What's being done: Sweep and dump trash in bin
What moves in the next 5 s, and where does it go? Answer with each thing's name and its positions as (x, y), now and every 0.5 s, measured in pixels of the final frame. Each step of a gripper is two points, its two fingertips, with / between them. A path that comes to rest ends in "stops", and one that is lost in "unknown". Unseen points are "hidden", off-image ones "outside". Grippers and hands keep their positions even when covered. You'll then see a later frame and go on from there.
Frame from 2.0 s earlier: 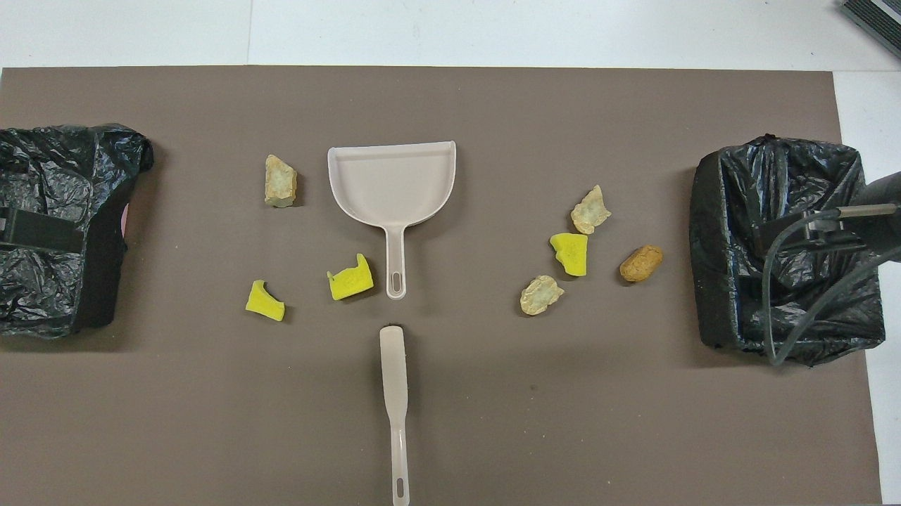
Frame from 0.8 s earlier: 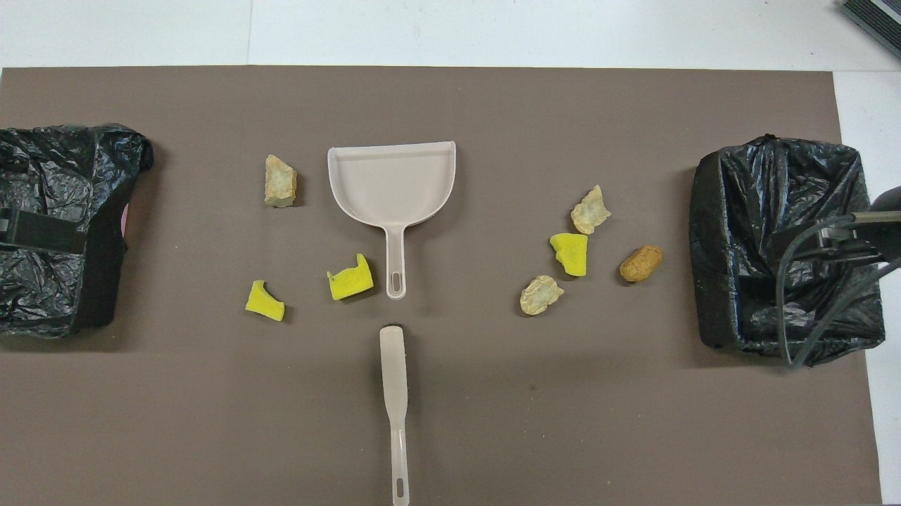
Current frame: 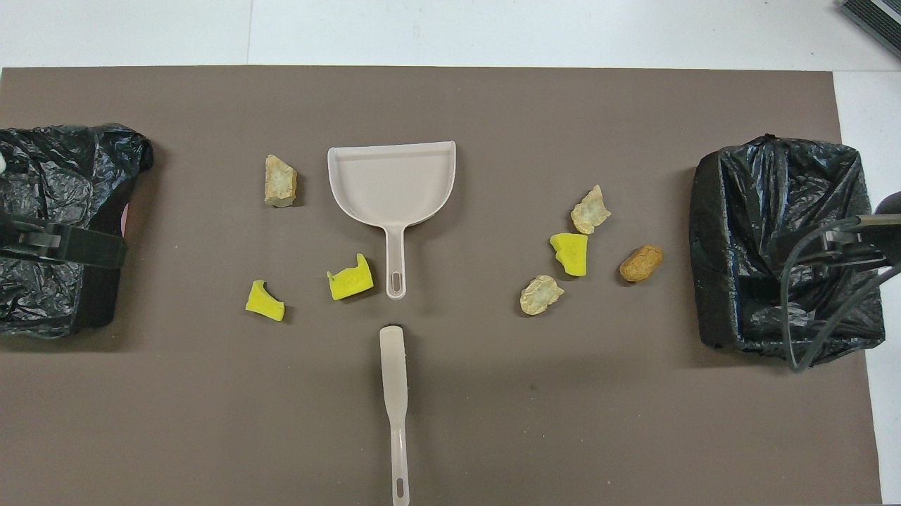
beige dustpan: (393, 191) (393, 191) (393, 191) (393, 191) (393, 191) (393, 191) (393, 191) (392, 190) (399, 169) (408, 150) (435, 174)
beige hand brush: (396, 410) (396, 410) (396, 410) (396, 410) (396, 410) (396, 410) (396, 410) (396, 410) (384, 406) (355, 368) (317, 318)
yellow-green sponge piece: (351, 278) (351, 278) (351, 278) (351, 278) (351, 278) (351, 278) (351, 278) (351, 278) (351, 278) (345, 273) (305, 238)
robot's left gripper: (169, 284)/(84, 272) (262, 354)/(183, 343) (325, 390)/(253, 384) (358, 414)/(291, 408) (390, 436)/(328, 430) (405, 448)/(347, 443) (418, 444)/(366, 440) (408, 444)/(373, 443) (387, 448)/(372, 448) (366, 402)/(350, 402) (326, 353)/(311, 353)
robot's right gripper: (858, 260)/(778, 259) (845, 257)/(766, 258) (765, 244)/(692, 248) (633, 241)/(565, 237) (518, 238)/(458, 237) (451, 253)/(396, 254) (430, 267)/(380, 274) (415, 268)/(394, 271) (424, 247)/(407, 250) (451, 226)/(434, 232) (514, 224)/(499, 237)

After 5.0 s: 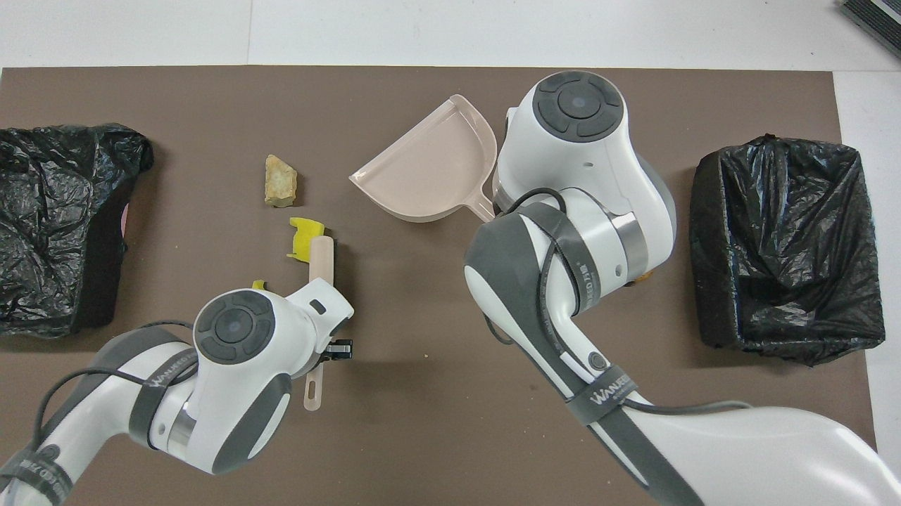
beige dustpan: (435, 173) (449, 210) (464, 256) (484, 290) (482, 291) (480, 292) (480, 292) (480, 292) (478, 292) stops
beige hand brush: (318, 319) (287, 292) (253, 266) (238, 221) (226, 202) (214, 183) (239, 203) (285, 245) (343, 286) (308, 313) (218, 321)
tan bread chunk: (280, 181) (280, 181) (281, 181) (283, 181) (283, 181) (283, 181) (295, 192) (339, 230) (395, 264) (414, 277) (411, 277)
yellow-green sponge piece: (306, 239) (289, 210) (278, 194) (283, 188) (268, 179) (252, 170) (277, 187) (326, 227) (383, 261) (389, 275) (379, 277)
robot's left gripper: (328, 354)/(313, 354) (286, 325)/(270, 326) (242, 301)/(227, 299) (231, 257)/(217, 253) (219, 228)/(205, 223) (200, 220)/(187, 213) (222, 238)/(210, 231) (274, 287)/(262, 279) (354, 335)/(340, 330) (307, 353)/(291, 349) (215, 359)/(198, 358)
robot's right gripper: (512, 224)/(497, 236) (547, 246)/(538, 262) (574, 269)/(571, 288) (581, 279)/(582, 298) (578, 279)/(579, 298) (578, 278)/(578, 297) (578, 278)/(578, 297) (578, 278)/(578, 297) (576, 279)/(577, 297) (573, 279)/(574, 297) (569, 275)/(571, 293)

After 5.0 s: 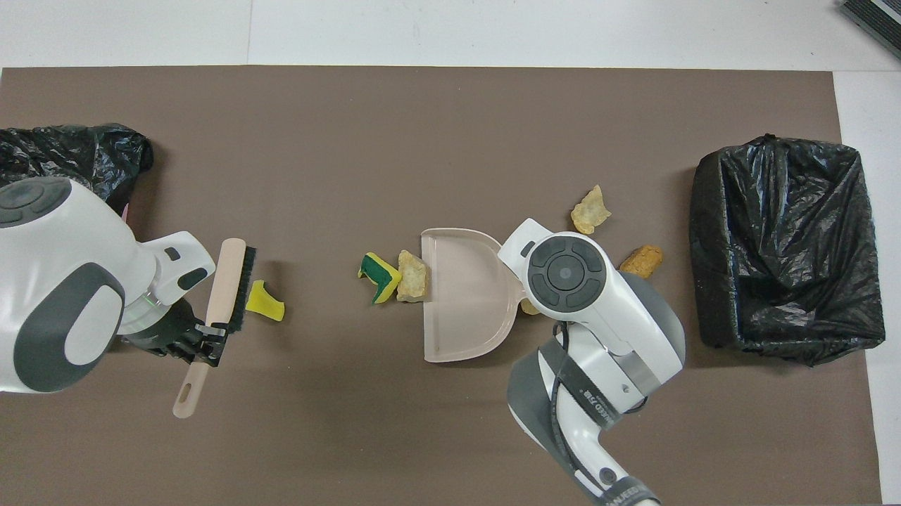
beige dustpan: (472, 294) (463, 298) (432, 309) (427, 309) (419, 307) (417, 305) (430, 282) (440, 272) (486, 241) (584, 206) (729, 213)
beige hand brush: (218, 320) (200, 341) (253, 335) (291, 341) (349, 356) (368, 350) (344, 377) (345, 400) (359, 433) (381, 463) (387, 471)
tan bread chunk: (411, 277) (406, 280) (377, 289) (375, 289) (408, 284) (420, 280) (432, 265) (441, 257) (486, 226) (583, 192) (727, 197)
yellow-green sponge piece: (379, 277) (373, 280) (346, 278) (347, 289) (399, 300) (416, 297) (422, 278) (429, 267) (475, 236) (571, 201) (717, 208)
small yellow sponge piece: (265, 301) (265, 301) (289, 295) (324, 306) (390, 322) (406, 317) (409, 298) (416, 290) (457, 262) (548, 227) (692, 236)
robot's left gripper: (217, 358)/(201, 358) (201, 377)/(185, 378) (258, 370)/(243, 371) (307, 378)/(292, 377) (356, 392)/(342, 389) (375, 382)/(359, 383) (353, 411)/(336, 413) (362, 451)/(345, 452) (379, 493)/(363, 494) outside outside
robot's right gripper: (569, 276)/(571, 294) (560, 273)/(562, 291) (531, 284)/(534, 302) (525, 286)/(527, 303) (516, 286)/(518, 304) (516, 282)/(518, 300) (528, 266)/(529, 283) (560, 249)/(560, 268) (647, 213)/(646, 234) (757, 198)/(756, 220) (876, 209)/(876, 231)

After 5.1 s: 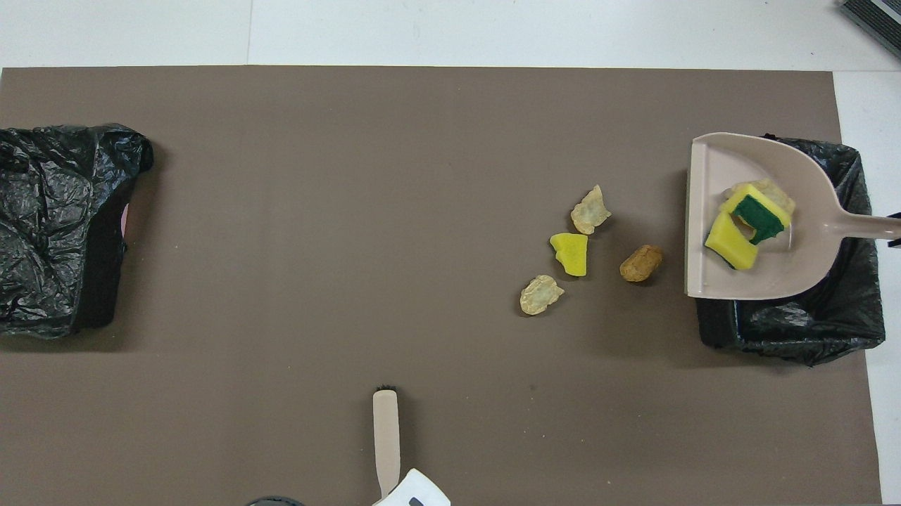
beige dustpan: (767, 218) (826, 229) (848, 243) (858, 253) (869, 266) (876, 270) (887, 257) (873, 249) (830, 241) (781, 229) (745, 223)
tan bread chunk: (766, 201) (829, 215) (852, 228) (859, 237) (862, 249) (795, 261) (753, 289) (753, 302) stops
yellow-green sponge piece: (756, 212) (818, 226) (837, 239) (843, 248) (845, 261) (783, 279) (769, 297) stops
small yellow sponge piece: (731, 242) (788, 253) (810, 266) (818, 275) (823, 289) (781, 305) (783, 310) (796, 312) stops
robot's left gripper: outside outside (399, 483)/(364, 485) (381, 403)/(324, 399) (299, 320)/(236, 311) (229, 278)/(157, 266) (152, 271)/(68, 262) (121, 261)/(33, 254) (103, 255)/(14, 248) (89, 268)/outside (79, 263)/outside
robot's right gripper: outside outside outside outside outside outside outside outside outside outside (826, 234)/(824, 255)

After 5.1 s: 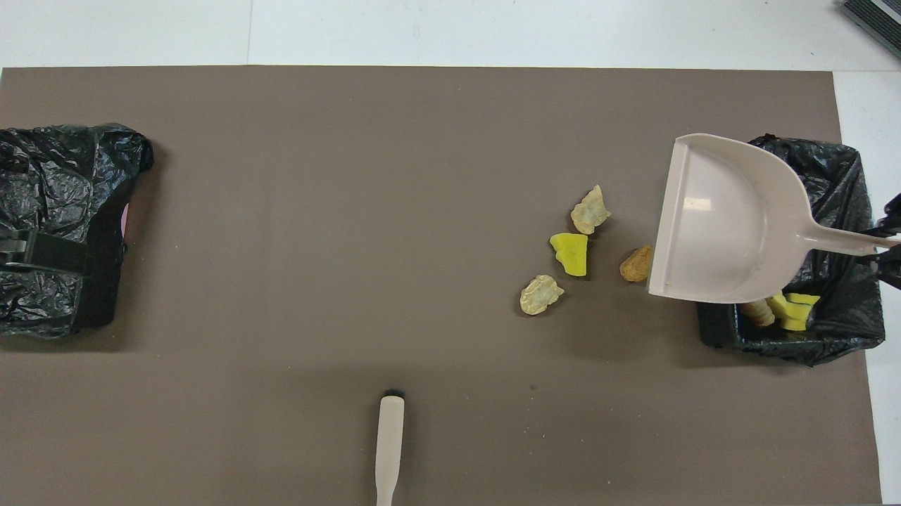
beige dustpan: (741, 222) (578, 229) (472, 223) (394, 219) (373, 208) (383, 211) (395, 220) stops
robot's right gripper: (810, 235)/(809, 257) (684, 235)/(683, 255) (570, 239)/(565, 258) (499, 246)/(494, 264) (471, 258)/(459, 273) (448, 296)/(431, 305) (416, 308)/(398, 310) (426, 302)/(378, 305) (424, 325)/(369, 327) (413, 428)/(357, 427) outside

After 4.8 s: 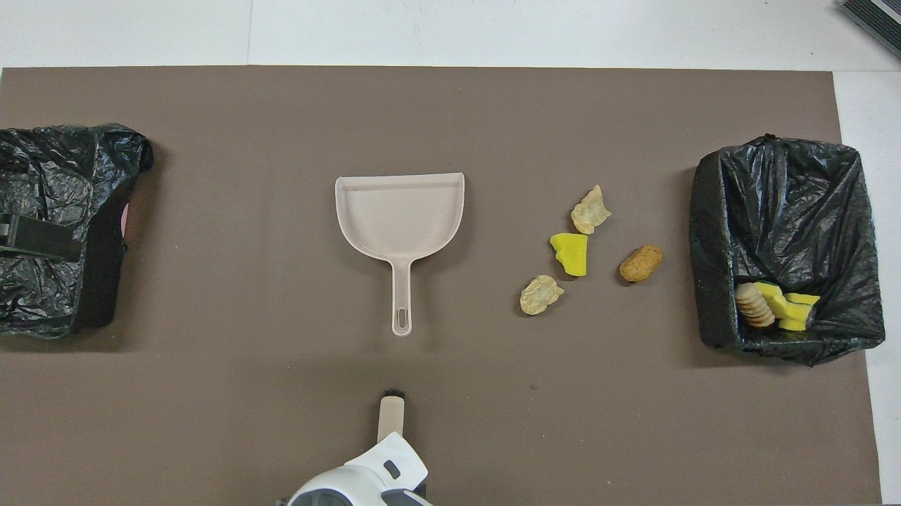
beige hand brush: (387, 474) (387, 474) (387, 474) (396, 471) (444, 450) (563, 400) (653, 342) (689, 298) (673, 291) (616, 290) (589, 290)
yellow sponge piece: (570, 253) (570, 253) (570, 253) (570, 253) (570, 253) (570, 253) (570, 253) (570, 253) (565, 254) (550, 255) (536, 258)
pale angular food scrap: (590, 211) (590, 211) (590, 211) (590, 211) (590, 211) (590, 211) (590, 211) (590, 211) (581, 209) (559, 205) (547, 203)
brown nugget: (641, 263) (641, 263) (641, 263) (641, 263) (641, 263) (641, 263) (641, 263) (641, 263) (624, 266) (580, 273) (556, 278)
robot's left gripper: (70, 251)/outside (29, 249)/outside (44, 250)/outside (132, 255)/(45, 249) (270, 261)/(192, 258) (342, 279)/(275, 275) (414, 288)/(355, 285) (431, 286)/(376, 284) (423, 287)/(370, 284) (421, 290)/(370, 288) (408, 291)/(386, 290)
robot's right gripper: (410, 487)/(353, 483) outside outside outside (442, 504)/(426, 501) (570, 454)/(552, 452) (666, 386)/(648, 385) (713, 327)/(696, 328) (684, 312)/(668, 315) (640, 313)/(626, 318) (612, 321)/(598, 326)

